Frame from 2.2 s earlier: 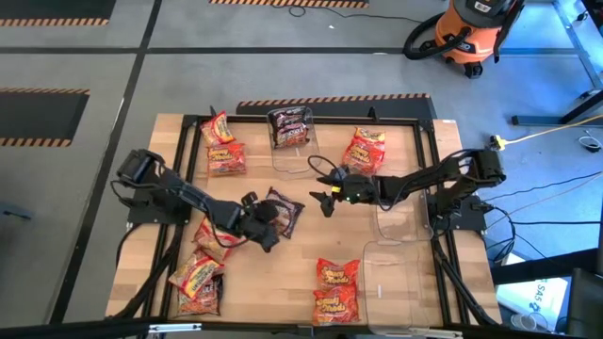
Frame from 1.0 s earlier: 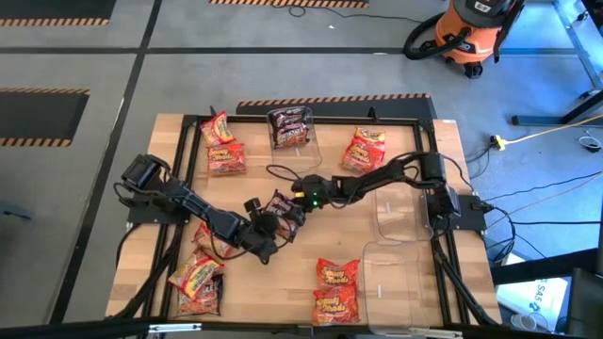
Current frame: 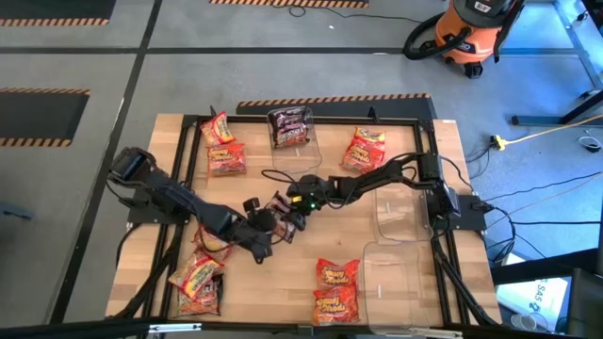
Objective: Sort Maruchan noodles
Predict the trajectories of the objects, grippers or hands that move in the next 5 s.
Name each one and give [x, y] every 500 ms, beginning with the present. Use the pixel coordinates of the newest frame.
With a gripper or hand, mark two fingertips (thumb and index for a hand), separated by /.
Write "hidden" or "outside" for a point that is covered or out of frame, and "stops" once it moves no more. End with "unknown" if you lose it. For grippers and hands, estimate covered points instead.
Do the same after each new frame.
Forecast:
black noodle packet: [283, 215] [287, 186] [292, 152] [296, 128] [294, 130] [292, 133] [292, 137] [293, 142] stops
robot's left gripper: [273, 221]/[276, 232] [266, 223]/[268, 235] [268, 220]/[270, 232] [268, 207]/[268, 219] [258, 200]/[260, 211] [258, 198]/[260, 208] [258, 196]/[260, 207] [258, 196]/[260, 207] [258, 196]/[260, 207] [265, 203]/[266, 214] [273, 239]/[273, 251]
robot's right gripper: [280, 219]/[282, 214] [284, 205]/[284, 198] [297, 150]/[299, 142] [299, 120]/[301, 112] [295, 132]/[295, 124] [297, 143]/[296, 136] [295, 147]/[294, 138] [293, 142]/[293, 128] [299, 148]/[299, 133] [305, 204]/[303, 187] [313, 248]/[311, 230]

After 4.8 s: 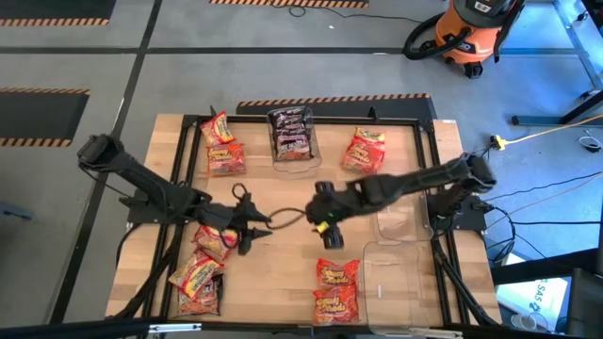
black and orange noodle packet: [201, 295] [201, 295] [201, 295] [201, 295] [201, 295] [226, 283] [262, 260] [265, 255] [265, 253] [265, 254] [266, 259]
robot's left gripper: [272, 223]/[273, 234] [243, 275]/[243, 286] [202, 304]/[207, 313] [186, 265]/[195, 273] [189, 303]/[197, 310] [217, 292]/[222, 302] [251, 263]/[252, 274] [249, 268]/[250, 281] [247, 276]/[249, 288] [254, 263]/[257, 274] [256, 267]/[259, 277]
robot's right gripper: [313, 232]/[311, 214] [316, 274]/[312, 256] [315, 275]/[313, 257] [314, 274]/[313, 256] [314, 275]/[314, 257] [314, 274]/[313, 256] [309, 268]/[309, 250] [302, 262]/[304, 243] [282, 256]/[286, 238] [271, 241]/[278, 227] [269, 248]/[275, 237]

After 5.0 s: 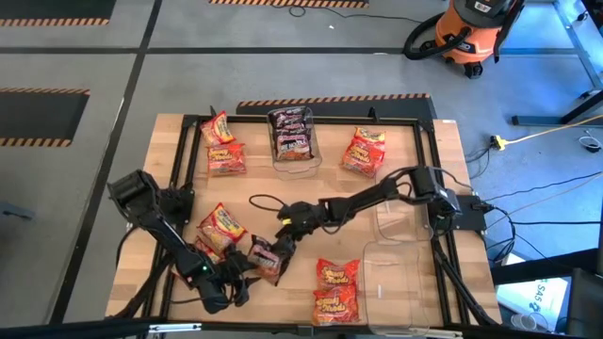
black and orange noodle packet: [266, 259] [265, 259] [266, 256] [267, 255] [267, 254] [269, 233] [281, 182] [289, 152] [292, 147] [293, 153] [293, 153]
human hand: outside outside outside outside outside outside outside outside [330, 337]/[331, 332] outside [315, 337]/[312, 332]
robot's left gripper: [256, 267]/[259, 277] [256, 266]/[259, 276] [258, 262]/[262, 273] [259, 262]/[262, 272] [257, 265]/[259, 277] [255, 265]/[255, 278] [253, 238]/[253, 251] [259, 212]/[261, 224] [266, 207]/[266, 218] stops
robot's right gripper: [269, 248]/[275, 237] [267, 257]/[271, 246] [262, 262]/[268, 248] [264, 261]/[267, 254] [264, 261]/[265, 255] [270, 244]/[270, 238] [285, 188]/[285, 181] [301, 138]/[301, 131] [295, 142]/[295, 135] [293, 159]/[292, 153] [293, 162]/[291, 150]

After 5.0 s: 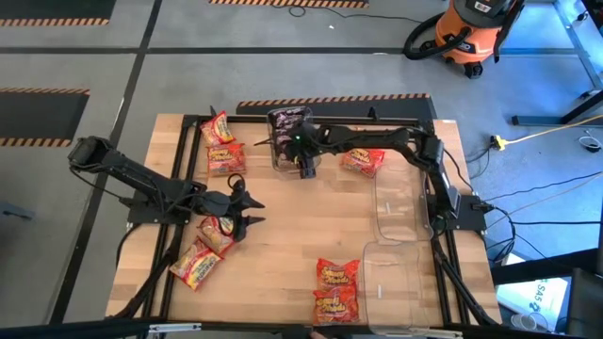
robot's left gripper: [265, 208]/[266, 219] [266, 209]/[266, 220] [265, 199]/[269, 209] [253, 159]/[260, 165] [257, 146]/[264, 152] [255, 136]/[263, 141] [258, 146]/[264, 152] [270, 200]/[272, 209] [272, 230]/[274, 240] stops
robot's right gripper: [293, 162]/[291, 150] [301, 164]/[300, 151] [331, 166]/[333, 154] [325, 155]/[329, 147] [317, 166]/[320, 158] [309, 171]/[312, 162] [321, 185]/[322, 175] [337, 229]/[337, 219] [334, 262]/[334, 244] [336, 275]/[338, 259] [335, 277]/[336, 264]

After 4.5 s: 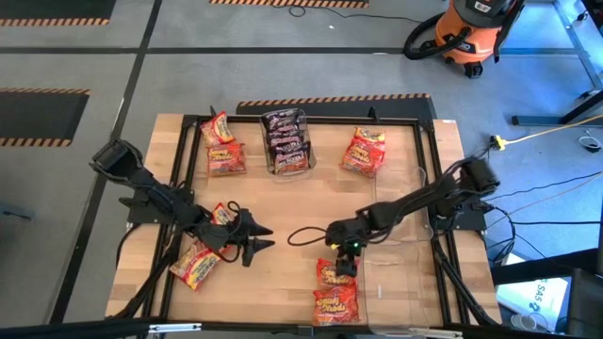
red-orange noodle packet: [337, 277] [336, 275] [335, 273] [344, 260] [369, 229] [394, 198] [403, 183] [400, 180] stops
robot's right gripper: [336, 275]/[338, 259] [335, 277]/[336, 264] [335, 271]/[335, 269] [333, 262]/[333, 262] [354, 223]/[354, 223] [396, 188]/[396, 188] [406, 183]/[406, 183] [396, 179]/[396, 179] stops

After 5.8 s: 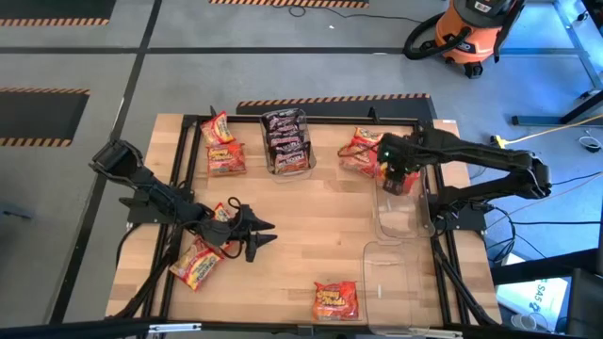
red-orange noodle packet: [362, 157] [361, 159] [360, 160] [357, 165] [340, 192] [317, 210] [315, 209] [314, 210] [312, 212] stops
robot's left gripper: [275, 228]/[277, 237] [275, 227]/[277, 237] [276, 227]/[277, 237] [276, 227]/[277, 237] [276, 227]/[278, 237] [276, 226]/[278, 235] [289, 226]/[292, 235] [303, 229]/[307, 237] [287, 213]/[293, 221] [299, 223]/[304, 233] [298, 223]/[303, 232]
robot's right gripper: [387, 175]/[391, 165] [359, 156]/[366, 149] [362, 157]/[365, 154] [354, 167]/[356, 165] [337, 193]/[339, 191] [313, 212]/[314, 209] [313, 206]/[313, 203] [333, 202]/[335, 200] [325, 230]/[325, 227] [322, 196]/[324, 193] [318, 208]/[323, 198]

